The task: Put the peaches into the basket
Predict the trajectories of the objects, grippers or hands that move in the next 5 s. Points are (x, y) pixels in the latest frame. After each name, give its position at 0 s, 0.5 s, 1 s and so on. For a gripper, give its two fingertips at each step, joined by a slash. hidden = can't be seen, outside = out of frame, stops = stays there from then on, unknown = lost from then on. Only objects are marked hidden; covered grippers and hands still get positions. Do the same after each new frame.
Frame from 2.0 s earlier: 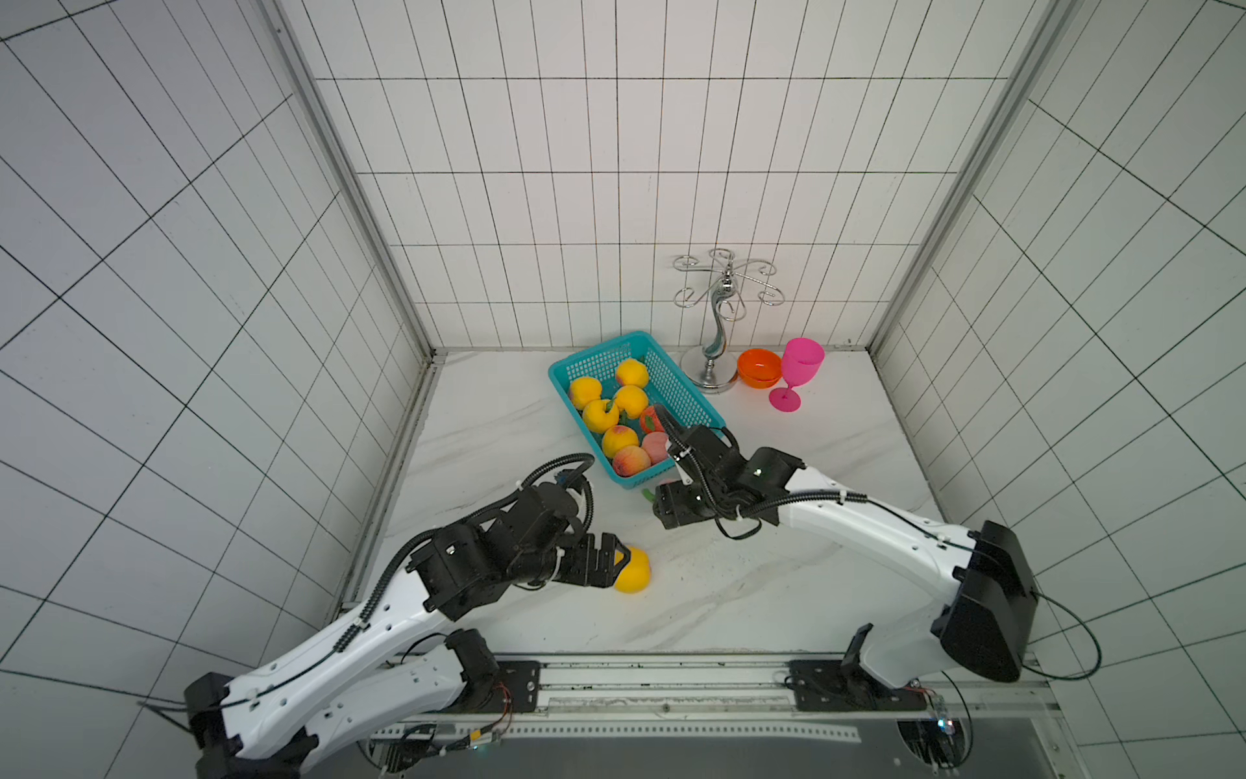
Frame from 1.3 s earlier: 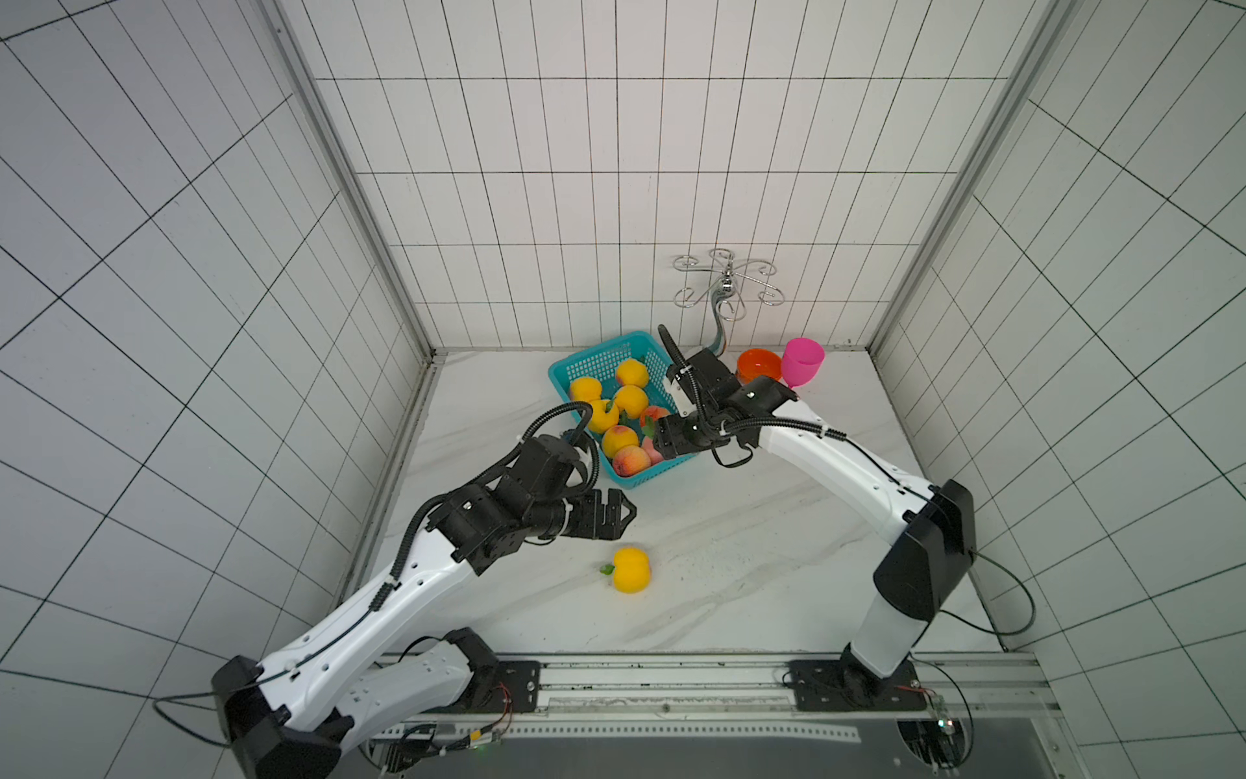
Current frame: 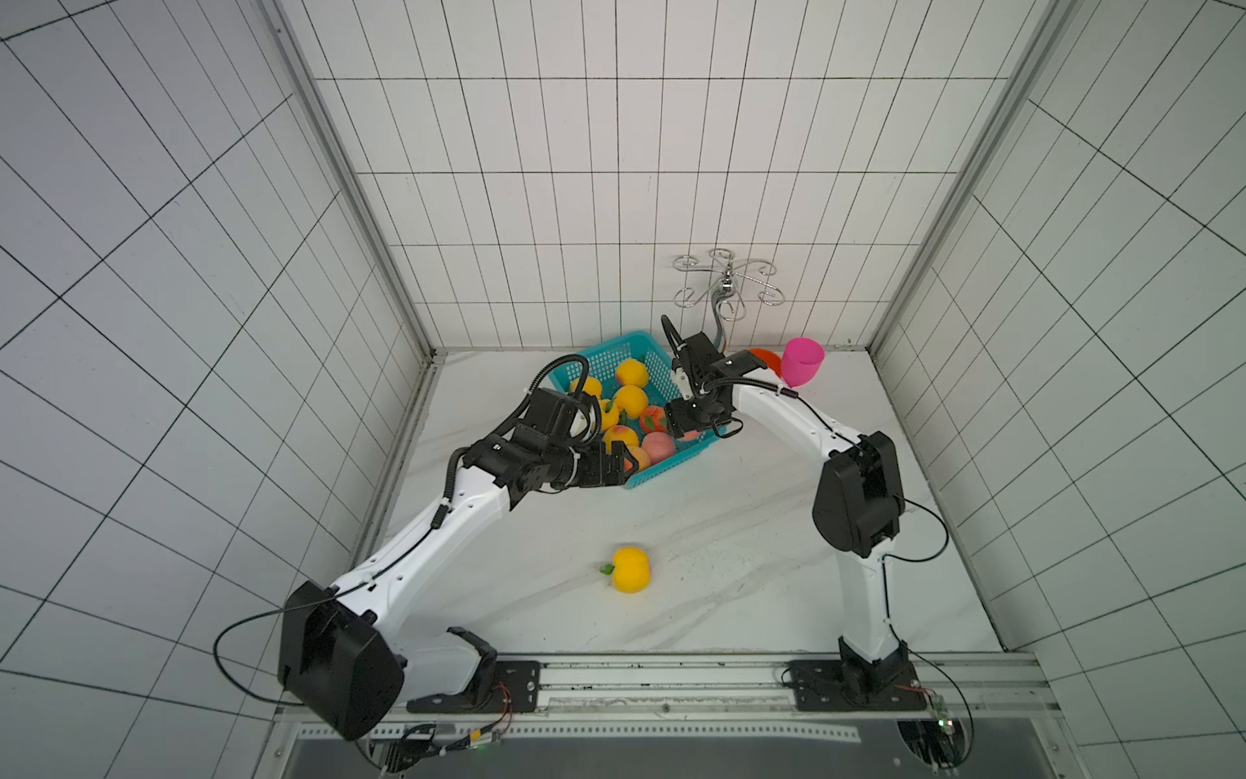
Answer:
left gripper: (639, 467)/(631, 454) (634, 466)/(626, 453) (632, 468)/(624, 455) (626, 476)/(620, 462) (625, 500)/(619, 486) (628, 538)/(622, 523) (629, 553)/(620, 537) (642, 558)/(632, 540) (649, 569)/(644, 550) stops
right gripper: (674, 434)/(670, 413) (670, 433)/(666, 411) (667, 434)/(664, 410) (670, 431)/(668, 406) (677, 461)/(671, 433) (683, 522)/(673, 488) (700, 545)/(688, 508) (716, 555)/(698, 522) (731, 569)/(704, 537) (742, 576)/(712, 543) (749, 578)/(717, 545)

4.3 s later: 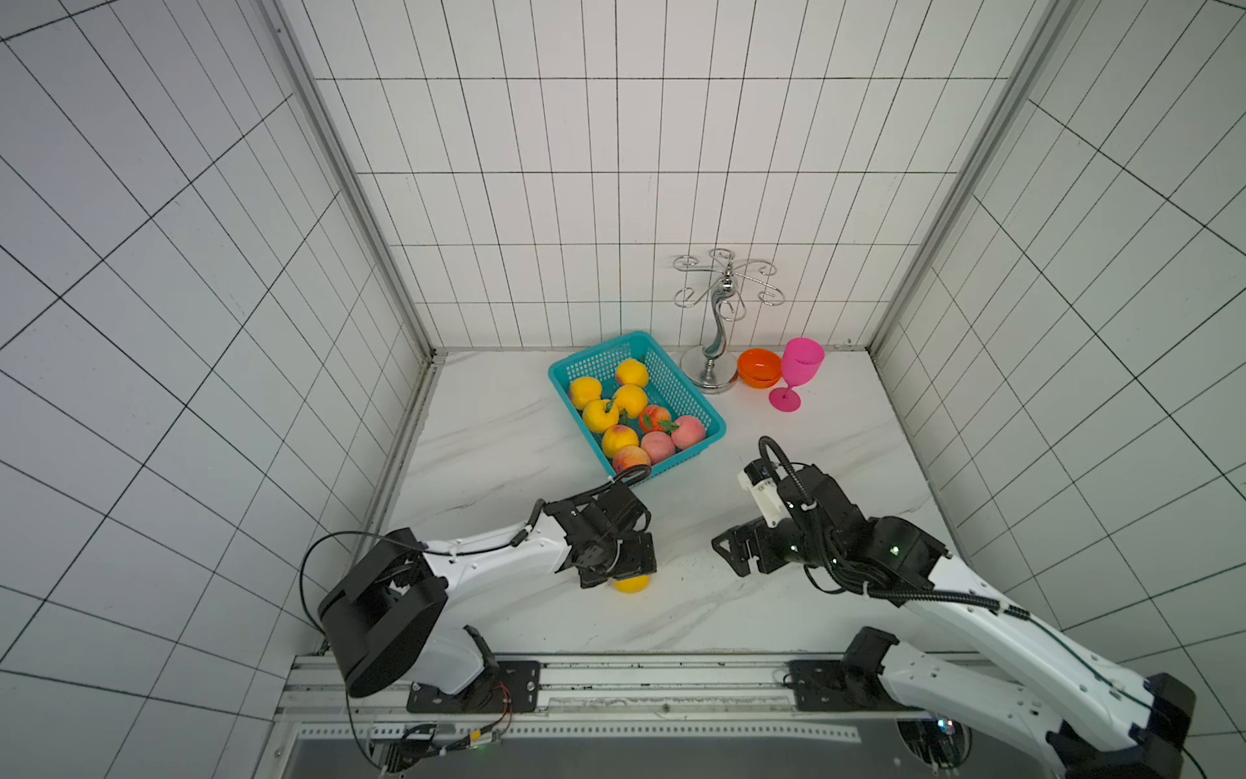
yellow peach: (629, 569) (629, 575) (641, 541) (657, 497) (648, 451) (641, 417) (639, 413) (637, 414) (636, 415) (633, 413) hidden
left gripper: (644, 576)/(646, 555) (637, 586)/(641, 561) (650, 549)/(654, 528) (669, 505)/(667, 484) (658, 457)/(658, 437) (650, 425)/(652, 405) (648, 421)/(652, 403) (646, 423)/(651, 404) (645, 426)/(651, 405) (650, 432)/(656, 409) (670, 450)/(672, 425)
right gripper: (740, 575)/(711, 541) (746, 578)/(714, 545) (753, 578)/(720, 543) (757, 567)/(726, 533) (756, 549)/(729, 517) (755, 526)/(732, 497) (763, 510)/(740, 485) (767, 508)/(743, 482) (771, 506)/(747, 481) (773, 506)/(750, 481) (779, 512)/(753, 483)

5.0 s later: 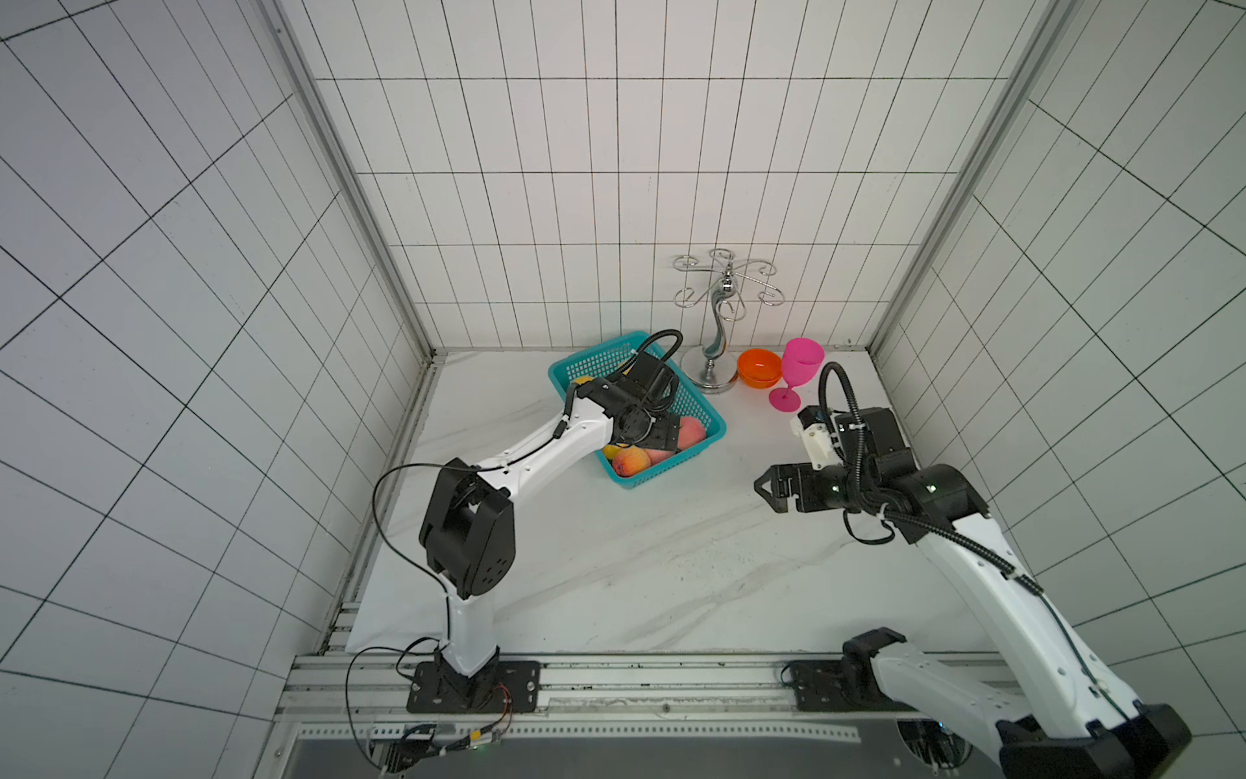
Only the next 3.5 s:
left gripper: (670, 450)/(672, 425) (647, 483)/(651, 455) (615, 512)/(615, 483) (570, 512)/(567, 479) (553, 469)/(543, 438) (535, 474)/(526, 444) stops
right gripper: (779, 512)/(753, 483) (786, 525)/(760, 493) (802, 528)/(783, 491) (806, 520)/(798, 481) (794, 508)/(800, 471) (787, 496)/(792, 462) (786, 485)/(790, 452) (786, 481)/(790, 448)

